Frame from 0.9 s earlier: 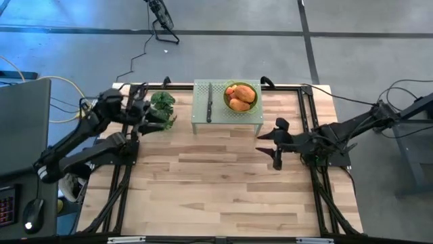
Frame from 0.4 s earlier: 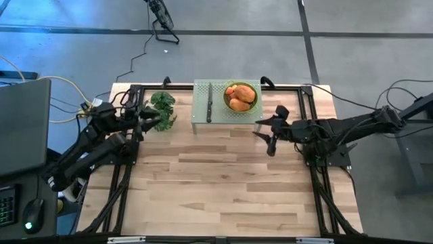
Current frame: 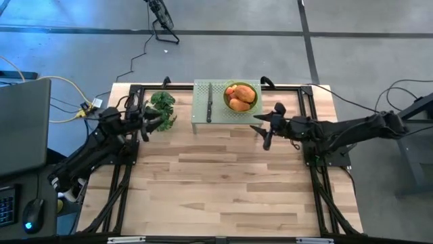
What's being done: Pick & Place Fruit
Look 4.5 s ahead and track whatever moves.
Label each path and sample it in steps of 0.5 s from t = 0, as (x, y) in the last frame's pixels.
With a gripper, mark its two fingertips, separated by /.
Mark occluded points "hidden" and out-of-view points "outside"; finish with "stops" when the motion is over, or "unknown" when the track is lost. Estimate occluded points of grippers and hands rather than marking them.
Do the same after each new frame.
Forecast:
robot's right gripper: (250, 125)/(253, 117) (251, 125)/(253, 118) (261, 121)/(264, 115) (266, 124)/(268, 119) stops

